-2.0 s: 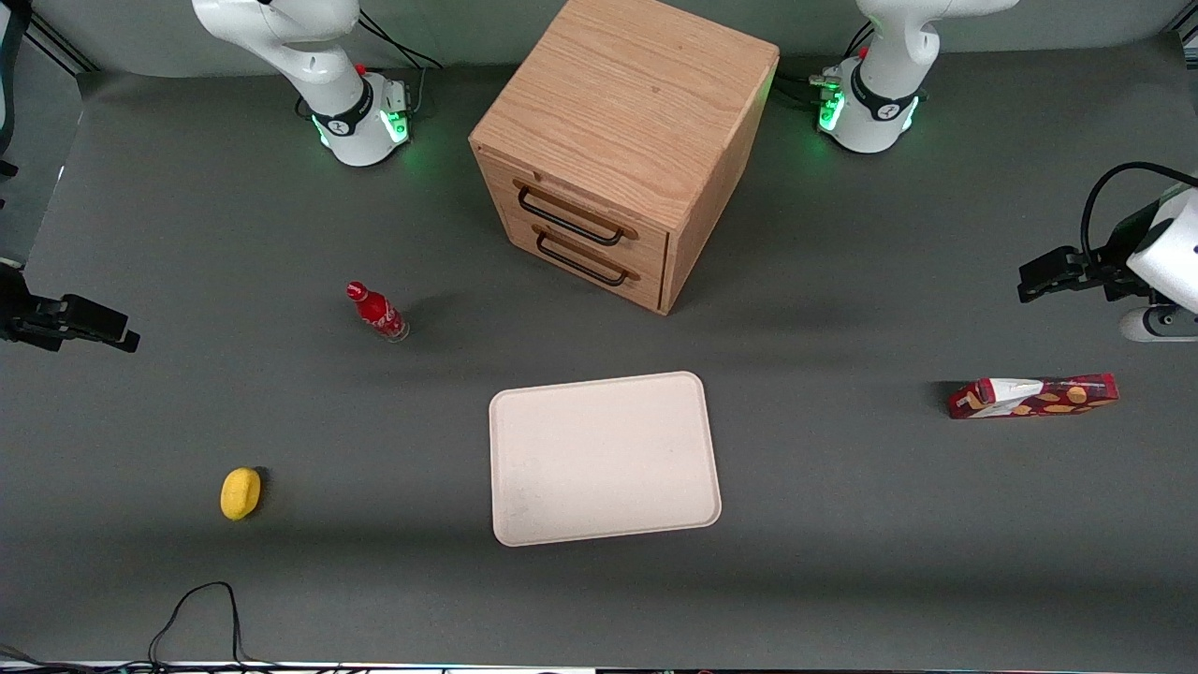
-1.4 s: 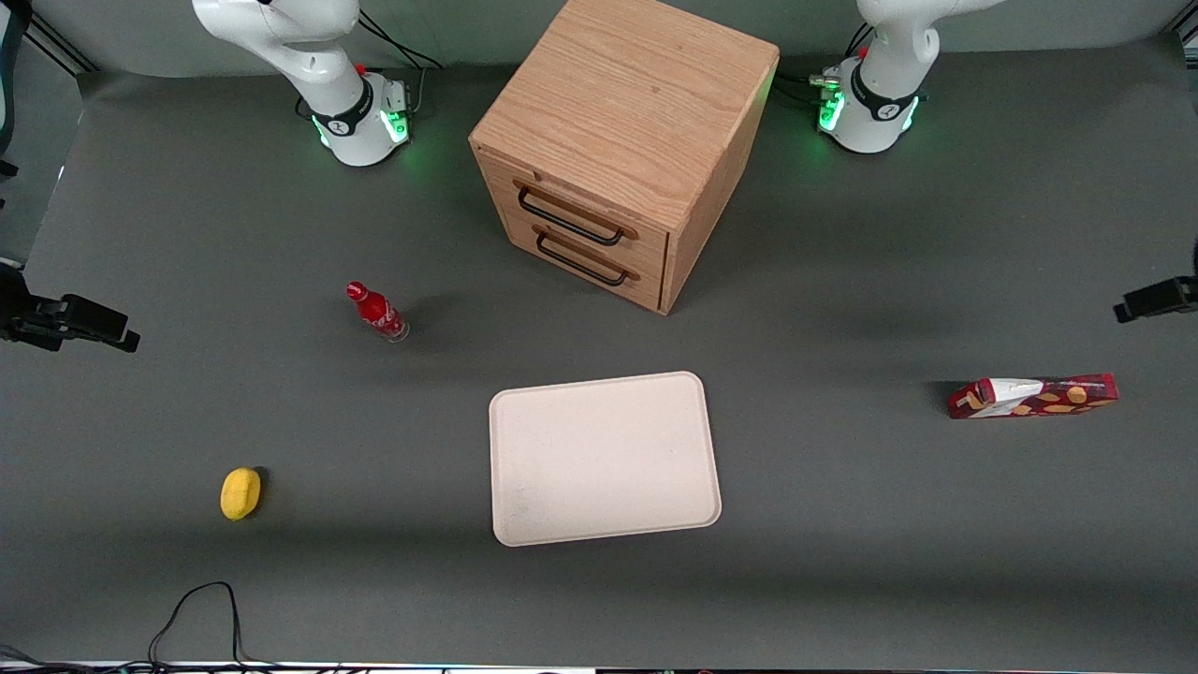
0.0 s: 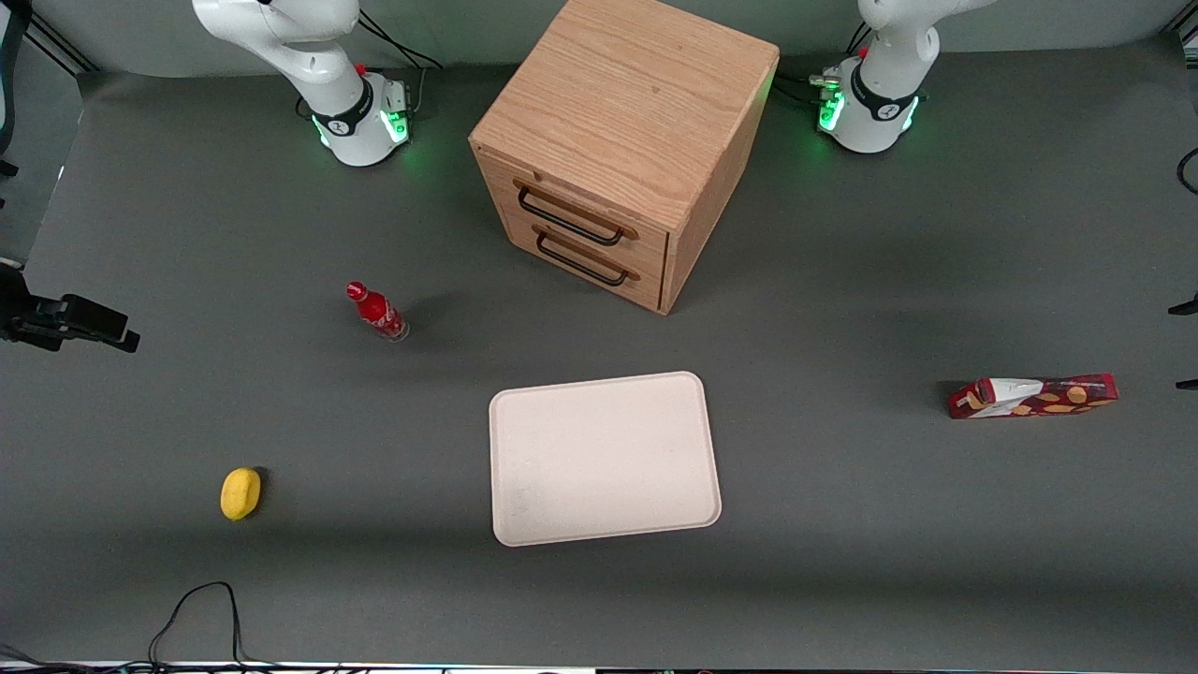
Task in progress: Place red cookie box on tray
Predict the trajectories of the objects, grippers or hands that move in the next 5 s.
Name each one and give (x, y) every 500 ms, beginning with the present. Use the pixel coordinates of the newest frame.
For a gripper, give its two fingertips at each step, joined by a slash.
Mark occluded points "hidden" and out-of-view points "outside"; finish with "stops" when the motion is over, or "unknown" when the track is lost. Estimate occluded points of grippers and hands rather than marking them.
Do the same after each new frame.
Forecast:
red cookie box: (1033, 395) (1033, 395) (1033, 395) (1033, 395) (1033, 395) (1033, 395) (1033, 395) (1091, 379) (1163, 359) (1141, 356) (1057, 361)
gripper: (1183, 385)/(1175, 317) (1129, 412)/(1113, 351) (1088, 419)/(1071, 364) (1061, 430)/(1045, 378) (1053, 429)/(1037, 378) (1046, 419)/(1034, 373) (1038, 399)/(1036, 393) (1060, 400)/(1060, 399) (1196, 375)/(1196, 374) outside (1016, 356)/(1017, 354)

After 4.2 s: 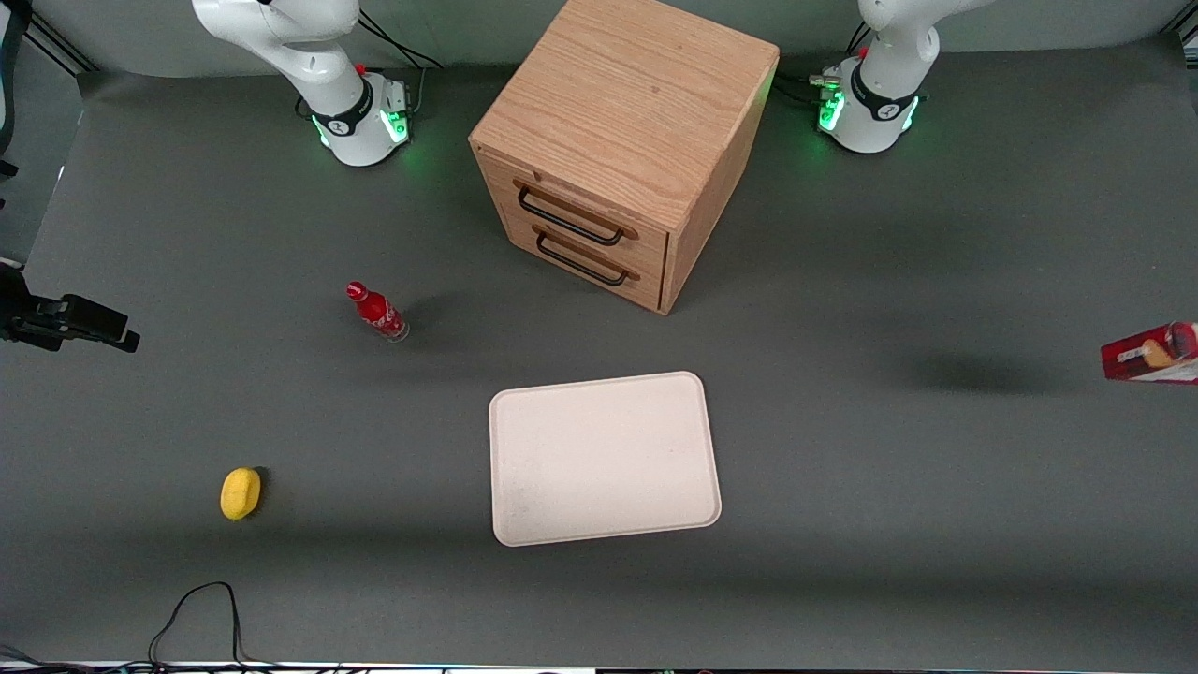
red cookie box: (1191, 352) (1112, 358) (971, 359) (743, 352) (718, 388) (700, 425) (691, 436) stops
gripper: outside (1179, 355)/(1179, 353) (898, 352)/(899, 351) (735, 347)/(737, 346) (691, 355)/(693, 355) (695, 423)/(697, 422) (688, 433)/(689, 433) (678, 435)/(703, 433) (697, 388)/(762, 380) (803, 323)/(880, 309) (961, 321)/(1038, 313)

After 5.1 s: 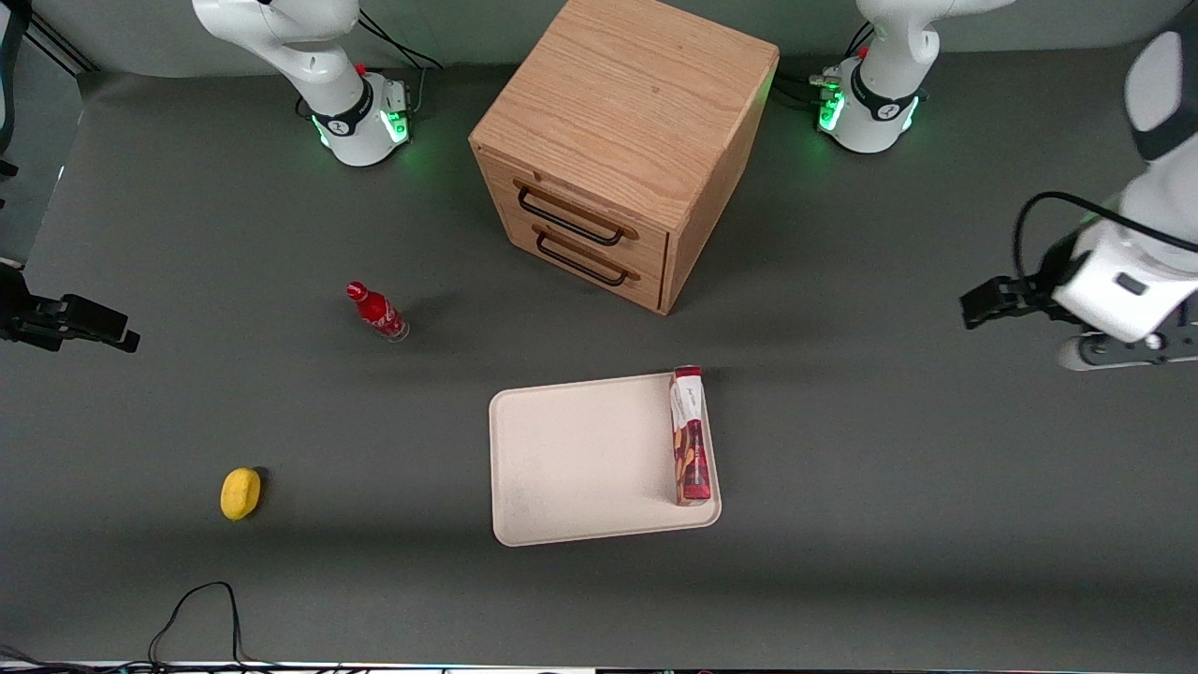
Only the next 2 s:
gripper: (973, 322)/(1050, 313) (1016, 329)/(1092, 320) (1020, 327)/(1097, 318) stops

